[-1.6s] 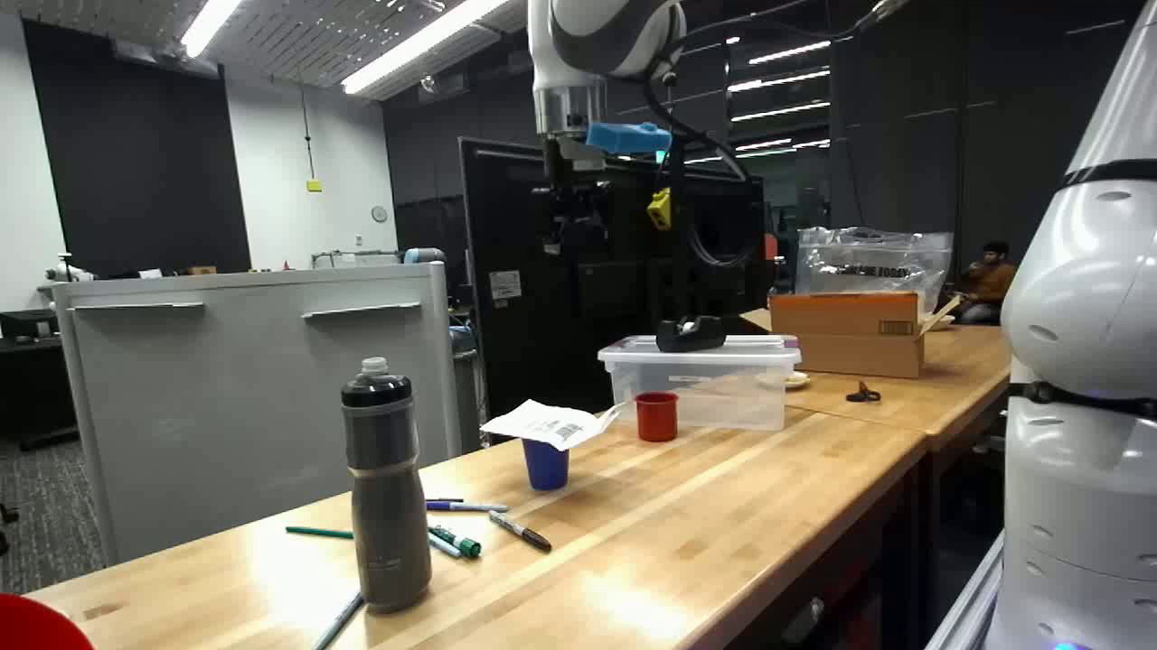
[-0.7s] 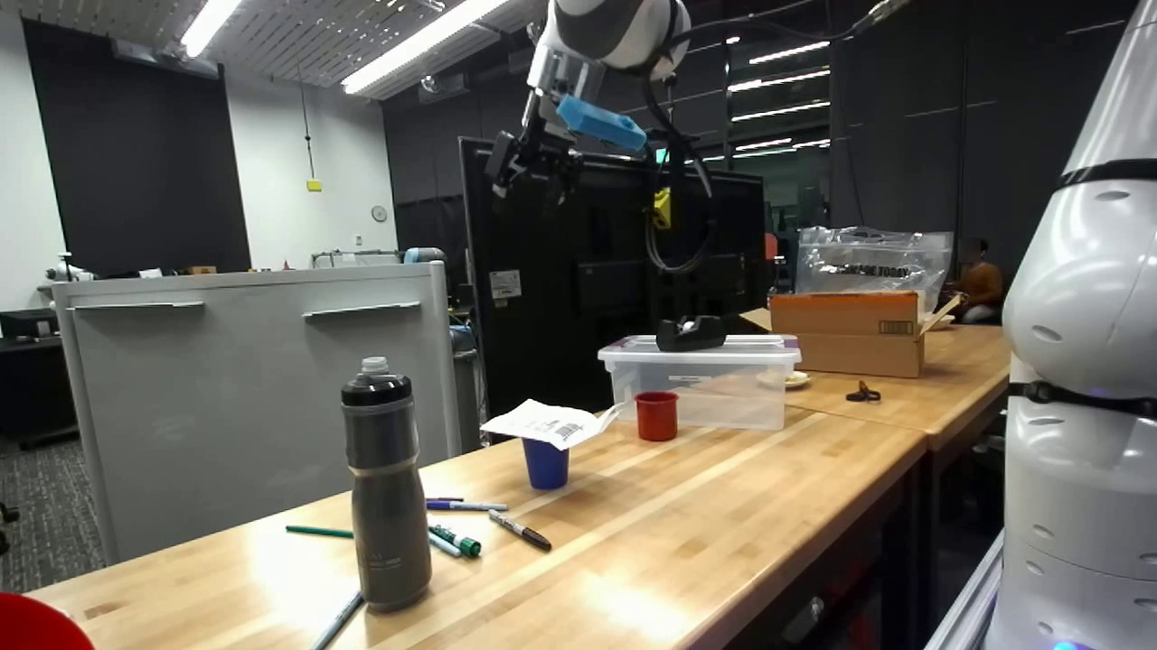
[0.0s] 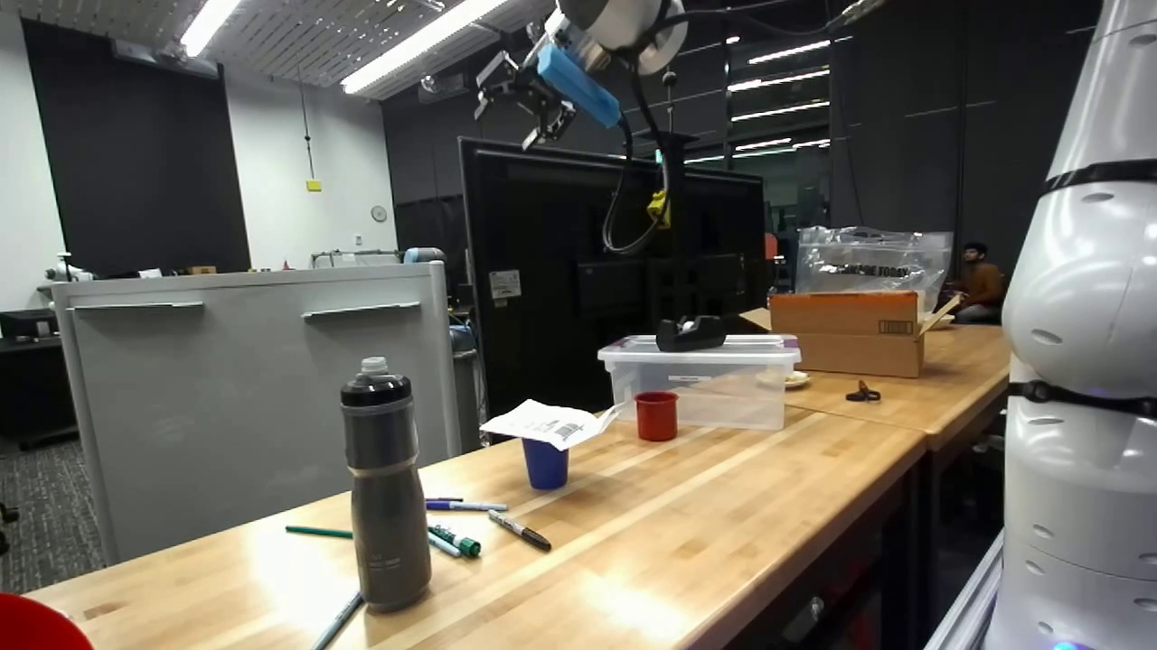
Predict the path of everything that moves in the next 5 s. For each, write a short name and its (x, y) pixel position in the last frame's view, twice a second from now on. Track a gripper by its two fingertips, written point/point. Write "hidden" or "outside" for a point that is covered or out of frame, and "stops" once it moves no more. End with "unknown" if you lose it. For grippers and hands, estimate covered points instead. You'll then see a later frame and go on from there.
gripper: (522, 149)/(478, 122) (518, 128)/(479, 91) (515, 130)/(476, 93) (515, 132)/(476, 95) (527, 171)/(493, 133) (559, 227)/(531, 196) (574, 261)/(549, 232) (584, 268)/(559, 239) (604, 277)/(579, 247) (636, 268)/(613, 236) (646, 260)/(625, 227)

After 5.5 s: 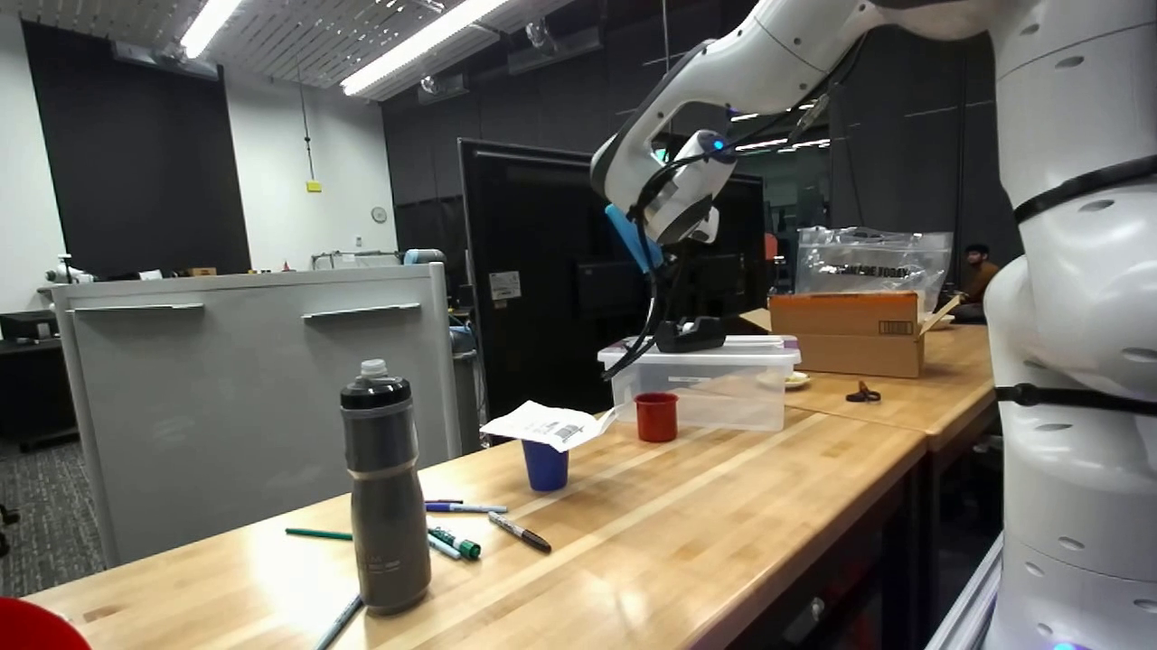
gripper: (646, 278)/(626, 245) (661, 307)/(640, 275) (671, 324)/(649, 293) (686, 330)/(663, 299) (698, 340)/(674, 310) (697, 337)/(673, 306) (697, 337)/(673, 306) (697, 337)/(673, 307) (694, 338)/(669, 309) (684, 324)/(655, 297) (696, 317)/(676, 285)

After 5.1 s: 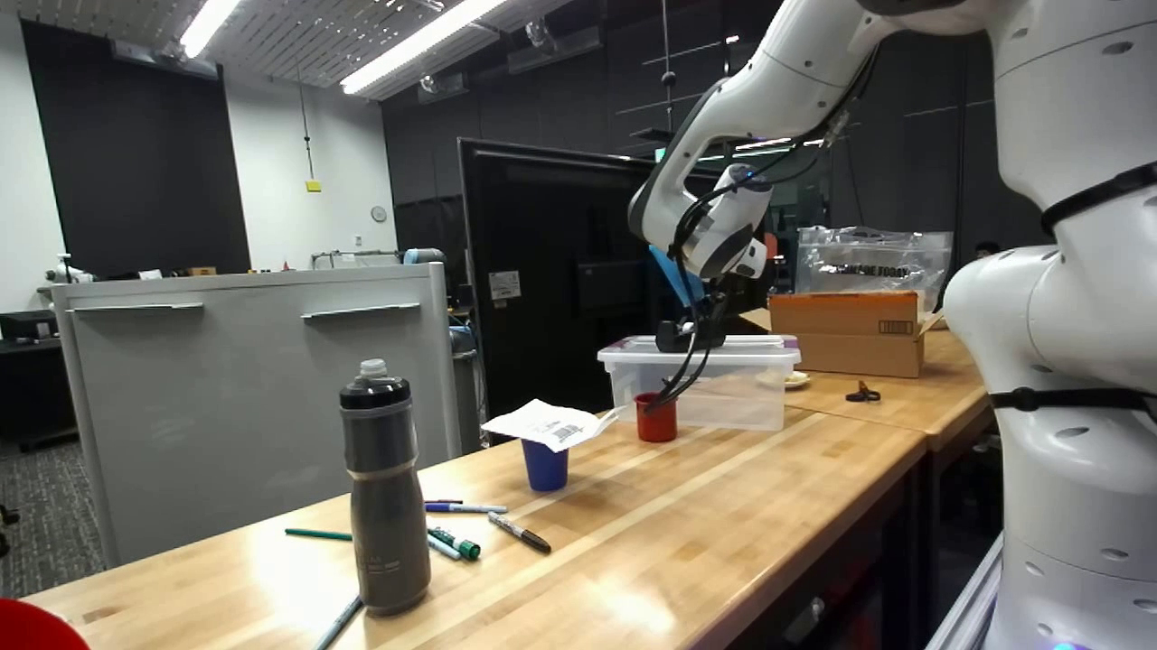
gripper: (699, 319)/(679, 287) (709, 334)/(694, 302) (705, 328)/(690, 296) (687, 298)/(668, 265) (660, 290)/(638, 255) (702, 286)/(682, 250) (726, 303)/(707, 268) (706, 307)/(688, 272) (705, 263)/(697, 228) (702, 252)/(698, 217) (696, 248)/(693, 213)

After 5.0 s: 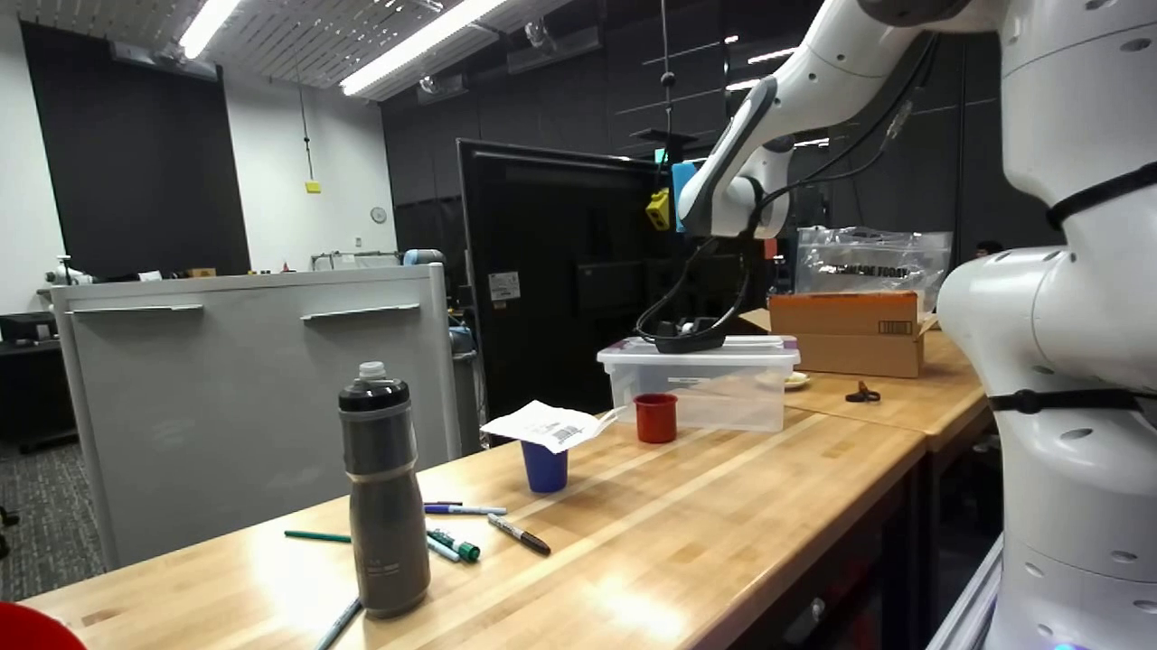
gripper: (696, 248)/(693, 213) (684, 272)/(685, 238) (663, 314)/(663, 280) (621, 294)/(617, 259) (628, 304)/(623, 269) (646, 316)/(639, 282) (647, 313)/(636, 280) (661, 303)/(647, 271) (705, 313)/(687, 282) (725, 321)/(704, 290) (715, 318)/(692, 288)

